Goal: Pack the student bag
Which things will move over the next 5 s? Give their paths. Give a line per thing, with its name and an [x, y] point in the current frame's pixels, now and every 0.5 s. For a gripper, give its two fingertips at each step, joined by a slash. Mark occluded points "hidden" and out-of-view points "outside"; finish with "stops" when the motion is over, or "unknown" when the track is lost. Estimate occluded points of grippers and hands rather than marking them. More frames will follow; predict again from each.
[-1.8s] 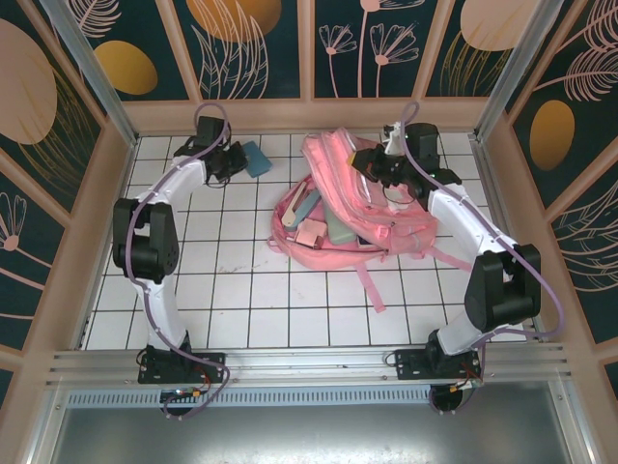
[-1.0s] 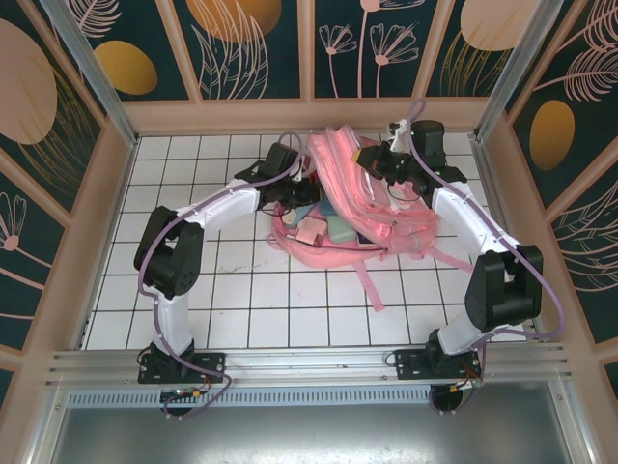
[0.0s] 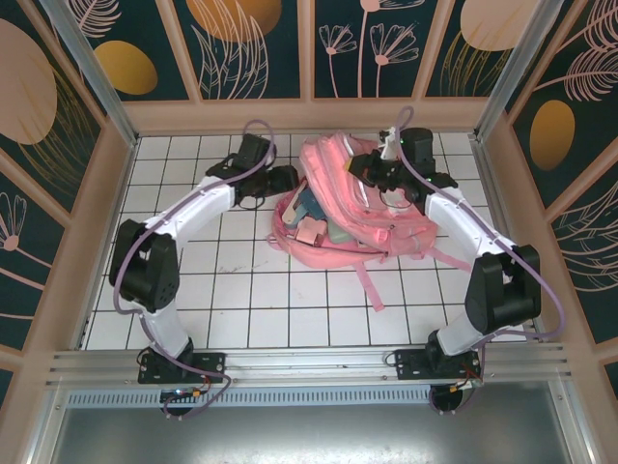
pink backpack: [352, 206] [355, 206] [358, 207] [363, 209] [332, 208] [320, 198] [331, 194] [339, 194] stops
robot's left gripper: [273, 186]/[293, 180] [256, 157]/[281, 149] [299, 161]/[321, 160] [318, 180]/[319, 180] [282, 201]/[285, 201] [294, 225]/[296, 225] [336, 228]/[343, 226] [332, 220]/[352, 217] [279, 238]/[297, 229] [287, 242]/[299, 233] [293, 235]/[294, 234]
robot's right gripper: [346, 167]/[347, 167] [326, 179]/[335, 185] [347, 211]/[358, 218] [367, 246]/[379, 254] [363, 225]/[374, 231] [356, 185]/[366, 190] [355, 151]/[365, 155] [365, 153]/[378, 159] [357, 183]/[370, 187] [327, 242]/[340, 240] [318, 263]/[330, 259]

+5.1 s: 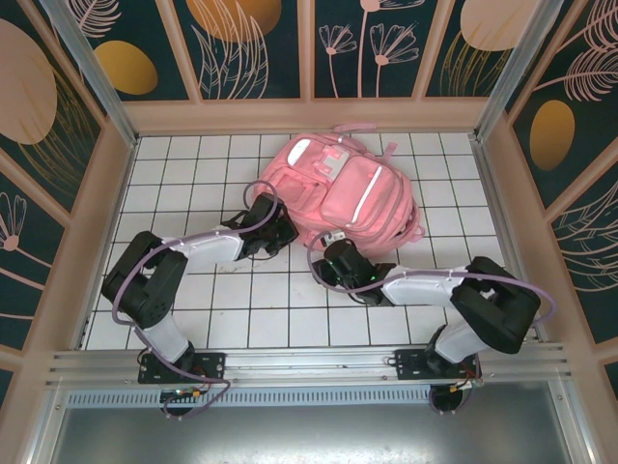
pink backpack: [339, 194] [339, 194] [339, 193] [339, 193] [339, 192] [326, 189] [305, 189] [303, 183] [303, 179] stops
robot's left gripper: [293, 233]/[294, 233] [295, 229]/[295, 229] [294, 228]/[295, 228] [292, 226]/[293, 226] [292, 225]/[293, 225] [267, 216]/[267, 215] [246, 205]/[246, 205] [250, 210]/[250, 209] [264, 221]/[265, 220] stops
robot's right gripper: [317, 265]/[329, 261] [312, 261]/[324, 256] [307, 251]/[320, 246] [309, 244]/[310, 244] [329, 251]/[329, 251] [356, 255]/[357, 255] [353, 252]/[354, 252] [338, 228]/[339, 228] [354, 207]/[361, 208] [322, 237]/[335, 236] [308, 243]/[320, 242]

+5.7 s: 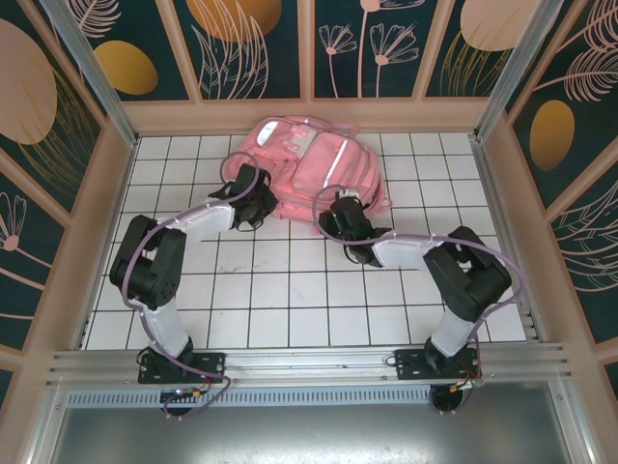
pink backpack: [306, 173] [307, 172] [307, 170] [308, 169] [308, 169] [299, 173] [295, 173] [294, 173] [294, 173] [284, 179] [273, 181]
robot's left gripper: [268, 205]/[269, 204] [270, 209]/[270, 208] [270, 209]/[270, 208] [270, 209]/[271, 208] [269, 208]/[270, 208] [250, 208]/[250, 208] [244, 216]/[258, 203] [297, 236]/[311, 223] [314, 222]/[315, 222] [282, 233]/[282, 232] [232, 225]/[233, 225]
robot's right gripper: [326, 217]/[338, 218] [324, 217]/[335, 218] [312, 234]/[323, 236] [310, 230]/[317, 231] [321, 230]/[321, 230] [348, 228]/[348, 228] [333, 233]/[333, 233] [331, 234]/[331, 234] [331, 235]/[332, 235] [334, 233]/[334, 233] [316, 230]/[316, 230]

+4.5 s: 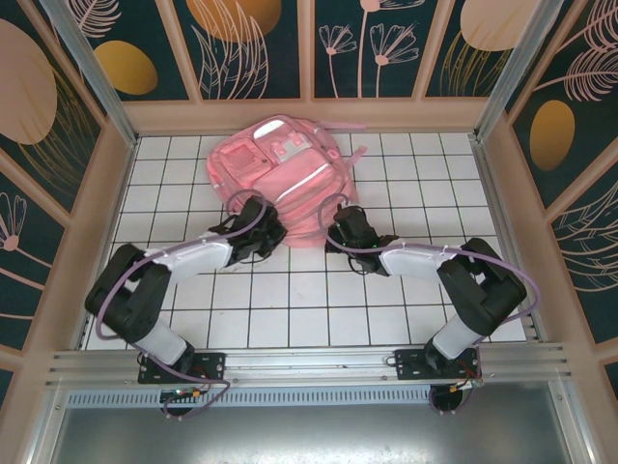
pink backpack: [284, 179] [273, 181] [270, 181] [270, 181] [270, 181] [268, 183] [265, 190] [267, 190] stops
robot's left gripper: [281, 233]/[281, 232] [232, 225]/[232, 224] [226, 230]/[240, 218] [275, 242]/[287, 228] [284, 232]/[287, 229] [270, 237]/[271, 236] [231, 242]/[231, 241] [235, 240]/[235, 239] [266, 242]/[269, 240] [243, 202]/[273, 186] [147, 214]/[180, 197]
robot's right gripper: [334, 233]/[334, 233] [316, 230]/[316, 230] [308, 233]/[308, 233] [308, 233]/[308, 233] [308, 233]/[308, 233] [312, 233]/[312, 233] [327, 215]/[327, 215] [325, 207]/[325, 207] [349, 184]/[361, 185] [388, 175]/[416, 184] [418, 195]/[452, 206]

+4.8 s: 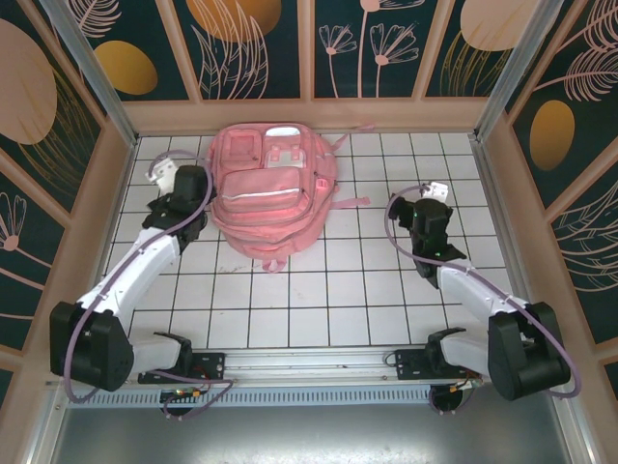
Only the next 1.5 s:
robot's left gripper: [165, 200]/[197, 180] [143, 216]/[174, 200] [156, 223]/[189, 212] [159, 215]/[193, 206]
robot's right gripper: [401, 195]/[435, 203] [428, 202]/[460, 214] [426, 208]/[458, 218] [423, 206]/[456, 214]

